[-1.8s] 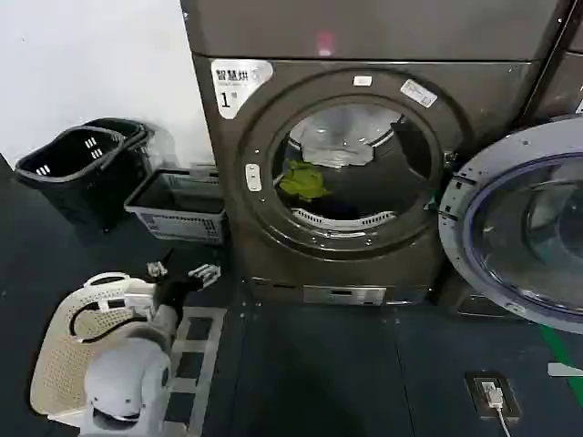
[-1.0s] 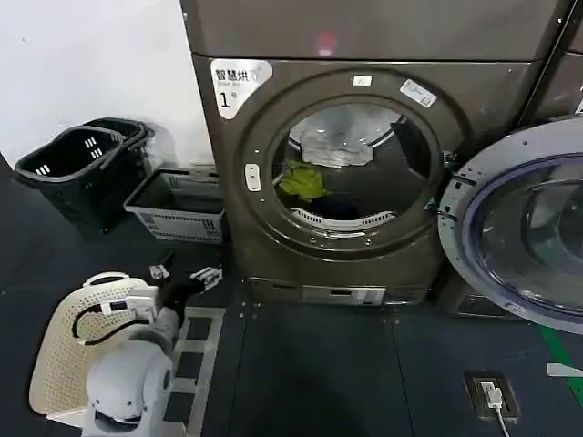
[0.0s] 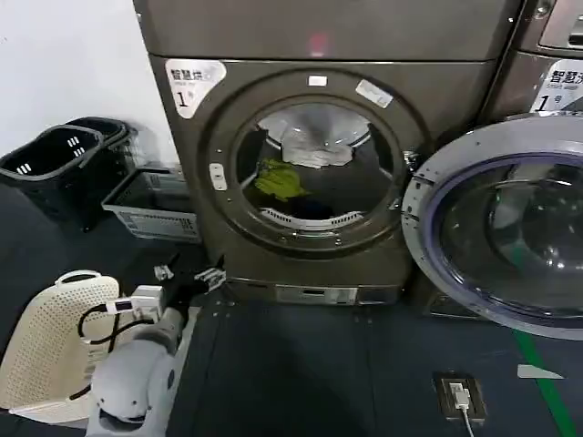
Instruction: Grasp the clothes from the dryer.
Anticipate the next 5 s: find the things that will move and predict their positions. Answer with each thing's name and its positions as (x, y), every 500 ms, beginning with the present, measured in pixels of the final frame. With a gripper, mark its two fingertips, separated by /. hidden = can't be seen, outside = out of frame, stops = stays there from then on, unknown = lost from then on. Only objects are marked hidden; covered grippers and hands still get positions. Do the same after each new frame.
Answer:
dark blue garment: (310, 210) (295, 210) (280, 209) (266, 209) (259, 210) (260, 214) (258, 224) (256, 237) (253, 252) (251, 270) (248, 289)

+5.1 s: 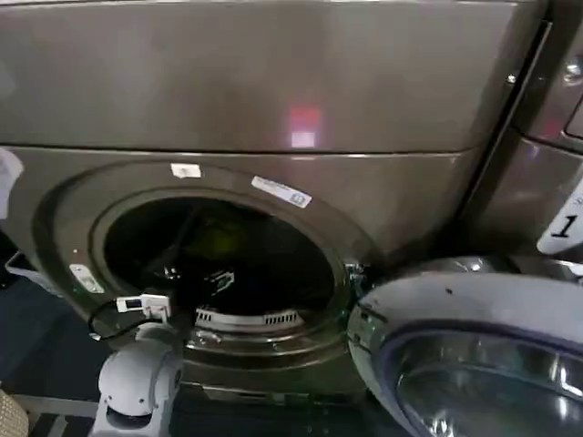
dark blue garment: (248, 293) (247, 298) (247, 298) (247, 298) (247, 298) (247, 298) (247, 298) (247, 297) (249, 292) (250, 276) (252, 263)
black two-finger gripper: (187, 254)/(231, 257) (193, 248)/(236, 254) (224, 226)/(258, 246) (235, 242)/(250, 275) (226, 276)/(232, 304) (229, 290)/(233, 313) (230, 294)/(233, 308) (231, 296)/(234, 303) (234, 286)/(237, 293) (243, 257)/(246, 263) (247, 240)/(252, 244)

